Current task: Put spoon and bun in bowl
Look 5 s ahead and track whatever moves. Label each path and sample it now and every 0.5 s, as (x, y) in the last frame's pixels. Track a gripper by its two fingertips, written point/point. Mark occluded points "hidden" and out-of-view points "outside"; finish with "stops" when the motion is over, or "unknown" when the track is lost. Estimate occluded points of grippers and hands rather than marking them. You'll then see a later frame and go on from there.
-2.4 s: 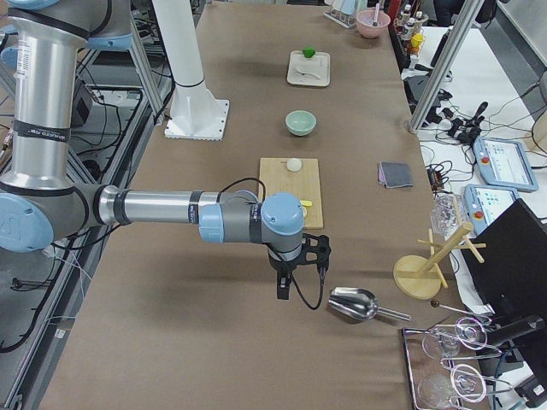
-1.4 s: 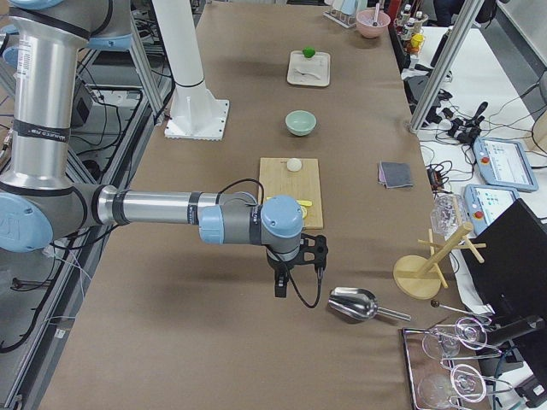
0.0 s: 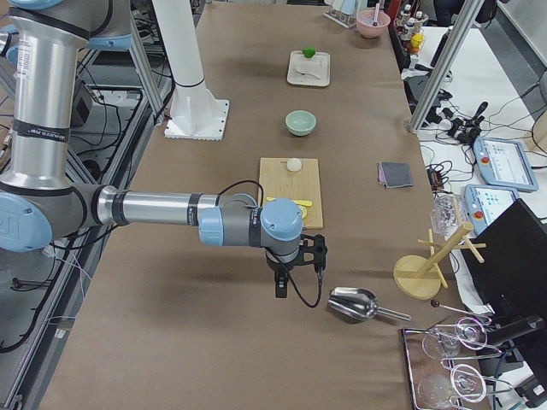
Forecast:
left gripper: (281, 297)/(281, 293) (281, 296)/(281, 292) (283, 294)/(283, 290) (286, 292)/(286, 288) (295, 282)/(295, 278) (306, 268)/(306, 264) (309, 263)/(309, 259) (311, 259)/(311, 255) (312, 258)/(312, 254) (310, 245)/(310, 241) (306, 218)/(306, 213)
right gripper: outside outside outside outside outside (317, 49)/(324, 42) (314, 65)/(321, 58) (312, 75)/(318, 69) (312, 76)/(316, 71) (314, 75)/(316, 71) (318, 71)/(320, 67)

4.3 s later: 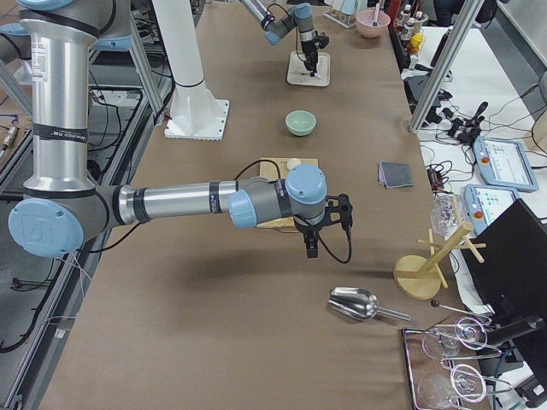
white bun: (294, 165) (294, 165) (294, 165) (294, 165) (294, 165) (295, 163) (300, 157) (305, 149) (306, 144) (307, 137) (307, 128)
white spoon: (307, 73) (311, 69) (315, 65) (319, 64) (317, 79) (313, 83) (310, 89) (309, 93) hidden hidden hidden
left gripper: (312, 257)/(312, 253) (308, 230)/(308, 225) (304, 202)/(304, 197) (299, 178)/(299, 171) (290, 172)/(291, 163) (291, 167)/(292, 160) (295, 159)/(297, 153) (300, 151)/(302, 145) (302, 146)/(303, 140) (303, 139)/(305, 133) (304, 130)/(306, 124)
right gripper: (312, 77)/(315, 73) (316, 73)/(318, 69) (320, 68)/(322, 65) (324, 67)/(325, 64) (323, 83)/(324, 79) (320, 87)/(320, 84) (316, 93)/(316, 89) (312, 99)/(313, 95) (309, 103)/(310, 100) (308, 106)/(309, 102) (307, 108)/(310, 102)

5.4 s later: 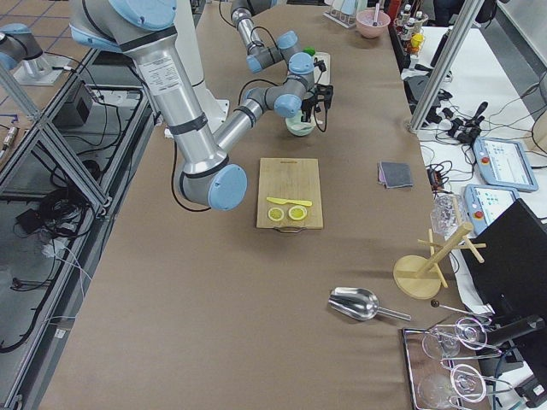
white bun: (307, 121) (303, 122) (298, 122) stops
left gripper: (305, 122)/(307, 117) (302, 120)/(304, 115) (299, 118)/(300, 113) (297, 118)/(298, 113) (302, 129)/(302, 125) (306, 141)/(306, 137) (309, 165)/(309, 161) (306, 219)/(307, 214) (304, 272)/(305, 268) (302, 303)/(303, 299) (301, 302)/(302, 298)
right gripper: (307, 108)/(310, 102) (318, 80)/(322, 75) (330, 52)/(333, 47) (340, 27)/(343, 23) outside outside outside outside outside outside outside

